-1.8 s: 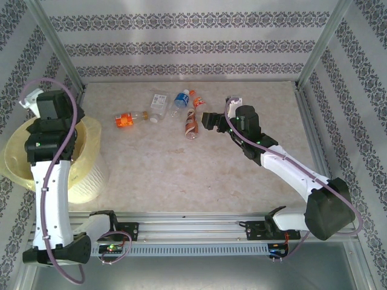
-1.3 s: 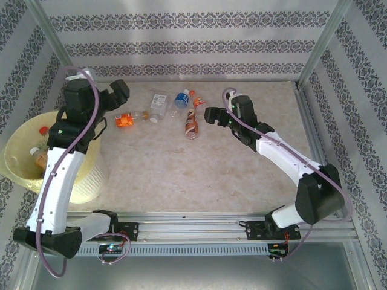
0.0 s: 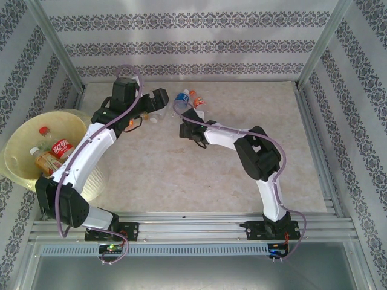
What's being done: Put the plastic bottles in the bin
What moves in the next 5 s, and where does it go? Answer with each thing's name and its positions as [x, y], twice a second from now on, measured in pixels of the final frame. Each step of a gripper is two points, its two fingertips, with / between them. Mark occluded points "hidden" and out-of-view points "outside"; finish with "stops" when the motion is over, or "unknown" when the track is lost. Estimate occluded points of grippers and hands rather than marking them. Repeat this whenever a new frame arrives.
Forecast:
brown coffee bottle: hidden [195, 123] [209, 120] [218, 117] [214, 118] [207, 117] [196, 114] [168, 109] [135, 108] [118, 105] hidden
robot's left gripper: [146, 103]/[165, 96] [151, 111]/[169, 103] [172, 113]/[187, 107] [204, 111]/[217, 108] [210, 106]/[217, 103] [208, 104]/[214, 103] [194, 98]/[200, 96] [161, 90]/[168, 87] [124, 85]/[133, 83] [87, 76]/[98, 74] [34, 83]/[46, 78]
robot's right gripper: [186, 130]/[200, 132] [191, 134]/[201, 135] [203, 131]/[213, 132] [210, 131]/[219, 130] [207, 131]/[216, 130] [203, 134]/[217, 131] [208, 131]/[226, 127] [211, 126]/[229, 122] [208, 123]/[226, 120] [207, 119]/[224, 117] [206, 118]/[224, 116]

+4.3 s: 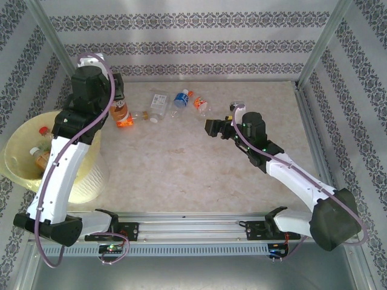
brown coffee bottle: [118, 105] hidden hidden [59, 159] stops
robot's left gripper: [105, 77]/[116, 76] [54, 78]/[66, 74] [23, 105]/[37, 99] [28, 126]/[55, 113] [56, 110]/[85, 98] [115, 87]/[142, 81] [145, 93]/[167, 85] [139, 105]/[156, 92] [131, 117]/[141, 100] [126, 127]/[133, 110] [127, 128]/[132, 114]
robot's right gripper: [207, 120]/[225, 118] [206, 119]/[224, 117] [205, 117]/[223, 115] [205, 115]/[223, 113] [211, 113]/[229, 113] [219, 116]/[238, 116] [227, 121]/[248, 121] [232, 125]/[253, 124] [233, 127]/[255, 126] stops

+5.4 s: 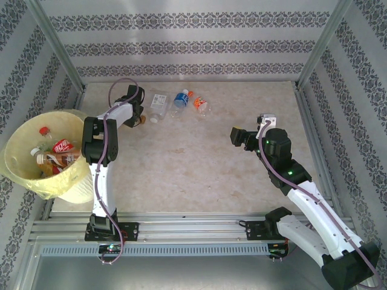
orange-label bottle with gold cap: [129, 117] [134, 113] [139, 105] [142, 96] [146, 86] [119, 80] [71, 91] [69, 120] [68, 137] [72, 137] [76, 138]
robot's left gripper: [129, 122]/[134, 113] [131, 115]/[138, 107] [141, 116]/[151, 110] [145, 108]/[156, 103] [143, 94]/[154, 90] [114, 88]/[127, 83] [61, 99]/[75, 91] [39, 128]/[51, 117] [40, 135]/[59, 114] [51, 126]/[68, 106] [67, 110]/[82, 92]
robot's right gripper: [235, 127]/[257, 127] [235, 127]/[256, 127] [229, 127]/[250, 125] [224, 124]/[243, 122] [222, 122]/[241, 120] [219, 122]/[238, 121] [217, 121]/[235, 119] stops

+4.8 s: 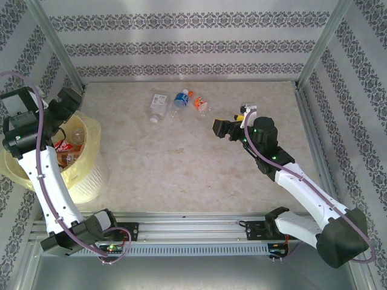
clear bottle with orange cap and label: [200, 104] [200, 104] [200, 104] [200, 104] [200, 104] [200, 104] [200, 104] [204, 104] [212, 105] [218, 113] [209, 111]
robot's left gripper: [60, 117]/[76, 98] [72, 112]/[85, 94] [96, 103]/[113, 89] [140, 97]/[160, 90] [148, 99]/[168, 93] [146, 106]/[166, 100] [145, 106]/[166, 101] [145, 106]/[166, 101] [152, 109]/[171, 103] [174, 108]/[188, 101] [202, 110]/[214, 105]
robot's right gripper: [215, 119]/[234, 117] [215, 120]/[233, 118] [216, 119]/[235, 119] [220, 119]/[240, 120] [213, 112]/[232, 110] [204, 110]/[220, 107] [197, 112]/[211, 111] [202, 117]/[211, 116] [212, 118]/[221, 118] [216, 128]/[225, 129] [207, 126]/[215, 126]

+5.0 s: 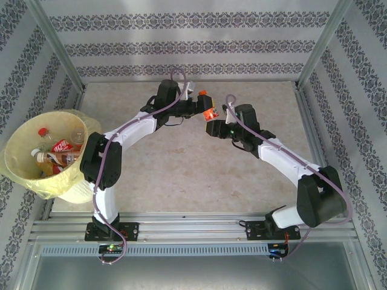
clear bottle with orange cap and label: [209, 111] [207, 109] [202, 105] [180, 96] [146, 88] [103, 98] [59, 112] [24, 133] [28, 162] stops
robot's left gripper: [202, 110]/[214, 105] [209, 110]/[216, 107] [206, 108]/[212, 106] [182, 94]/[190, 92] [144, 86]/[156, 85] [99, 85]/[114, 83] [41, 106]/[58, 100] [15, 140]/[31, 131] [13, 160]/[36, 144] [25, 141]/[52, 125] [92, 96]/[120, 91]
robot's right gripper: [207, 126]/[215, 126] [204, 123]/[211, 124] [200, 125]/[214, 123] [215, 117]/[234, 113] [220, 115]/[241, 114] [218, 117]/[238, 116] [216, 113]/[236, 113] [212, 111]/[232, 111] [212, 110]/[232, 111] [216, 110]/[235, 111] [226, 111]/[247, 114]

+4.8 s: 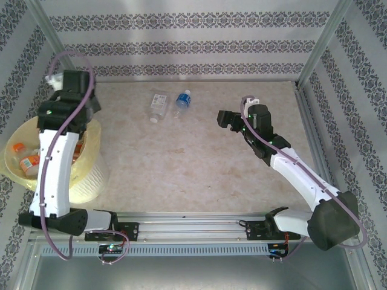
blue-label water bottle: [182, 104] [182, 104] [182, 104] [182, 104] [182, 104] [183, 103] [184, 88] [164, 81] [136, 78] [84, 88] [32, 98]
robot's left gripper: [55, 112]/[84, 101] [140, 86]/[166, 87] [171, 96]/[192, 100] [170, 104]/[186, 106] [174, 107]/[188, 109] [175, 110]/[187, 111] [176, 99]/[189, 99] [165, 98]/[179, 98] [132, 91]/[149, 91] [79, 87]/[98, 83] [39, 118]/[57, 108]
robot's right gripper: [222, 112]/[242, 115] [232, 114]/[253, 117] [239, 117]/[261, 121] [243, 118]/[265, 123] [244, 119]/[266, 124] [245, 119]/[266, 124] [235, 119]/[255, 120] [208, 130]/[228, 121] [201, 126]/[220, 115] [199, 124]/[218, 114] [197, 121]/[216, 111]

